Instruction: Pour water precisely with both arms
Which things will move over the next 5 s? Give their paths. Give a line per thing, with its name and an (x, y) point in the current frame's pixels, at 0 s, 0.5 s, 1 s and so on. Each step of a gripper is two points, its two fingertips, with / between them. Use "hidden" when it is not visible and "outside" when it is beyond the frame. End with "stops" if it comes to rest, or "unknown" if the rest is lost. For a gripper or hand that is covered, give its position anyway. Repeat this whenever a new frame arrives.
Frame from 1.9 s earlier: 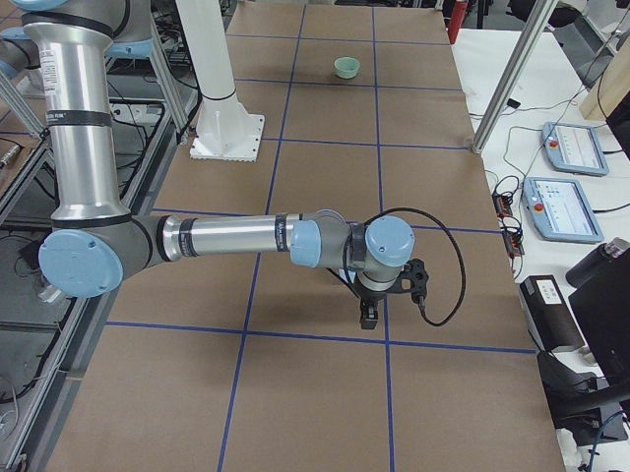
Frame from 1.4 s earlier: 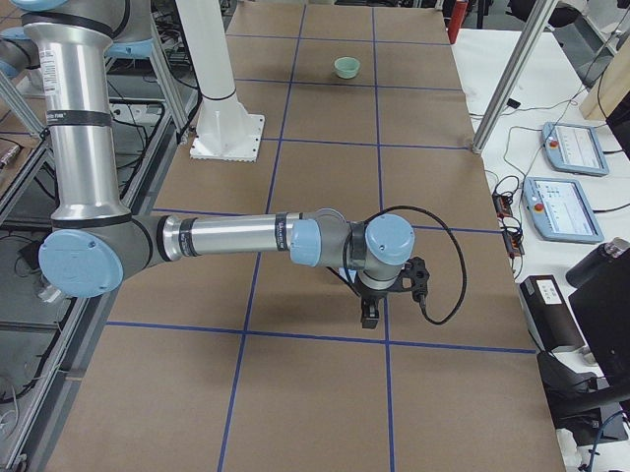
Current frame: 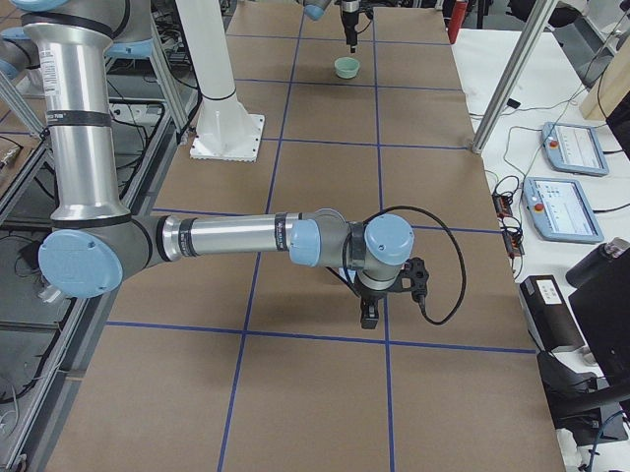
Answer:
pale green bowl: (346, 68) (346, 68) (346, 71) (351, 68) (357, 76) (366, 100) (375, 124) (372, 130) (369, 135) stops
robot's left gripper: (347, 45)/(351, 53) (344, 59)/(347, 68) (343, 65)/(345, 70) (343, 65)/(343, 66) (358, 59)/(359, 60) (366, 88)/(367, 89) (365, 119)/(365, 119) (360, 127)/(360, 127) (358, 124)/(364, 129) (365, 106)/(378, 114) (367, 96)/(380, 103)
robot's right gripper: (364, 285)/(365, 320) (364, 285)/(365, 320) (364, 286)/(365, 321) (364, 286)/(365, 321) (364, 285)/(365, 321) (364, 286)/(365, 321) (364, 287)/(365, 322) (364, 286)/(366, 321) (366, 283)/(368, 318) (374, 268)/(379, 302) (356, 243)/(355, 274)

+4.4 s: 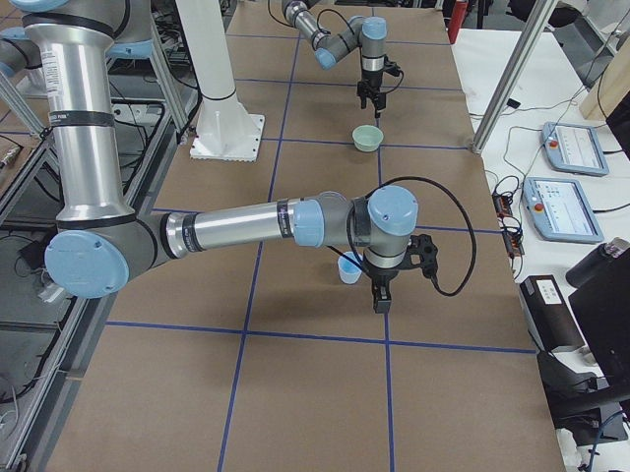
robot's left gripper: (364, 110)/(376, 118) (367, 98)/(380, 105) (363, 80)/(376, 89) (352, 53)/(361, 63) stops
robot's right gripper: (373, 271)/(378, 306) (362, 251)/(363, 284) (339, 215)/(331, 240) (326, 231)/(318, 258) (320, 230)/(312, 256) (320, 233)/(312, 256) (322, 243)/(314, 265) (329, 247)/(322, 268) (335, 248)/(328, 271) (337, 255)/(331, 277) (338, 256)/(333, 278)

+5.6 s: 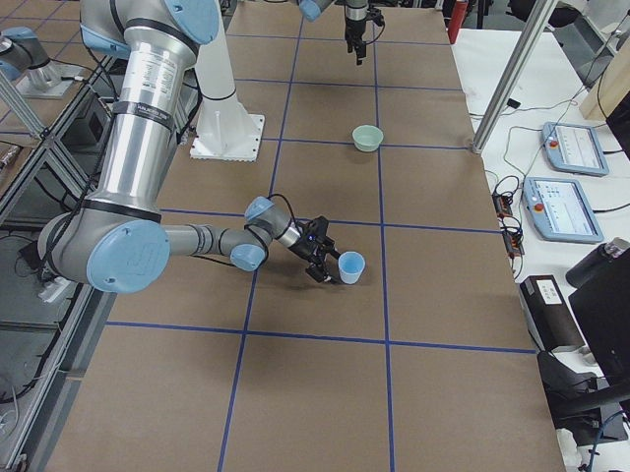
light blue cup: (350, 267) (353, 269) (356, 269) (359, 269) (376, 245) (398, 212) (399, 176) (382, 139) (370, 126) (361, 130) (359, 131)
robot's left gripper: (349, 54)/(358, 66) (349, 55)/(358, 66) (349, 55)/(358, 66) (349, 55)/(358, 66) (350, 55)/(358, 66) (349, 55)/(357, 65) (350, 54)/(358, 65) (353, 47)/(357, 59) (357, 36)/(359, 48) stops
robot's right gripper: (343, 262)/(338, 284) (352, 263)/(349, 285) (356, 263)/(352, 285) (360, 266)/(357, 288) (376, 266)/(375, 283) (396, 233)/(399, 251) (405, 167)/(414, 182) (377, 132)/(387, 144) (365, 119)/(377, 126) (356, 128)/(369, 134) (358, 129)/(371, 134)

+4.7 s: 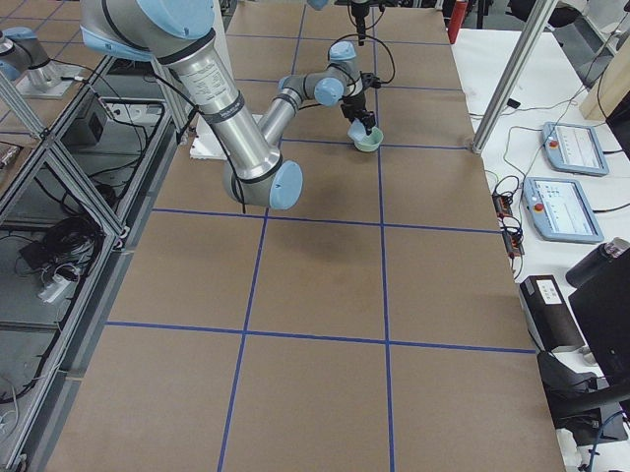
light blue cup: (358, 131) (360, 131) (361, 132) (359, 131) (357, 130) (356, 128) (358, 126) (361, 130) (365, 141) (369, 153) (356, 184)
robot's right gripper: (355, 129)/(368, 135) (359, 131)/(372, 135) (357, 134)/(370, 138) (353, 133)/(367, 134) (352, 134)/(366, 133) (352, 134)/(365, 132) (355, 134)/(367, 134) (358, 117)/(369, 121) (366, 111)/(370, 121) (374, 150)/(369, 162) (361, 185)/(353, 199)

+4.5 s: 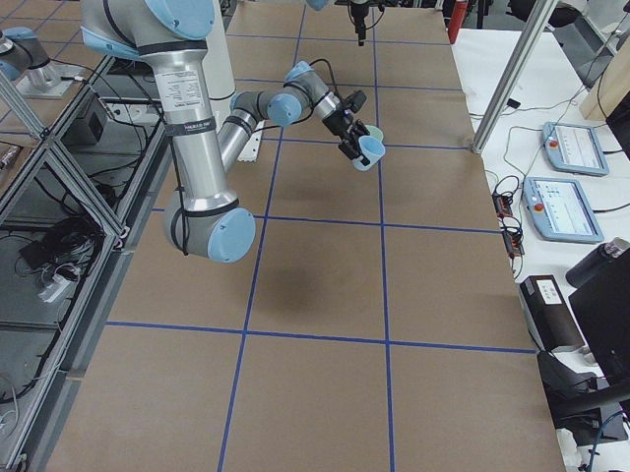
light blue cup: (369, 153) (355, 186) (346, 216) (343, 238) (339, 241) (335, 243) (332, 246) stops
robot's right gripper: (374, 152)/(368, 164) (361, 187)/(352, 200) (355, 219)/(347, 235) (351, 237)/(344, 253) (345, 242)/(339, 257) (342, 241)/(336, 257) (342, 242)/(336, 257) (341, 239)/(334, 258) (341, 236)/(334, 257) (341, 232)/(335, 252) (343, 213)/(337, 232)

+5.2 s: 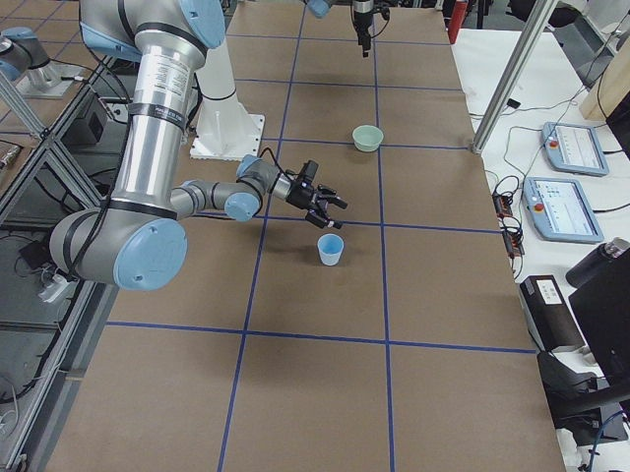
pale green bowl: (367, 139) (367, 139) (367, 139) (367, 139) (367, 139) (367, 139) (369, 139) (362, 117) (352, 85) (343, 59) (336, 51)
robot's left gripper: (360, 47)/(364, 58) (362, 73)/(368, 81) (361, 97)/(368, 106) (364, 114)/(371, 123) (359, 123)/(365, 133) (356, 128)/(361, 137) (363, 132)/(363, 133) (367, 117)/(368, 117) (352, 72)/(353, 72) (340, 52)/(340, 52) (332, 44)/(332, 44)
robot's right gripper: (347, 208)/(342, 227) (374, 200)/(373, 217) (410, 208)/(414, 226) (427, 232)/(434, 253) (426, 250)/(435, 274) (422, 257)/(432, 283) (419, 263)/(430, 291) (410, 269)/(419, 299) (389, 282)/(396, 313) (379, 289)/(385, 321) (380, 288)/(386, 319)

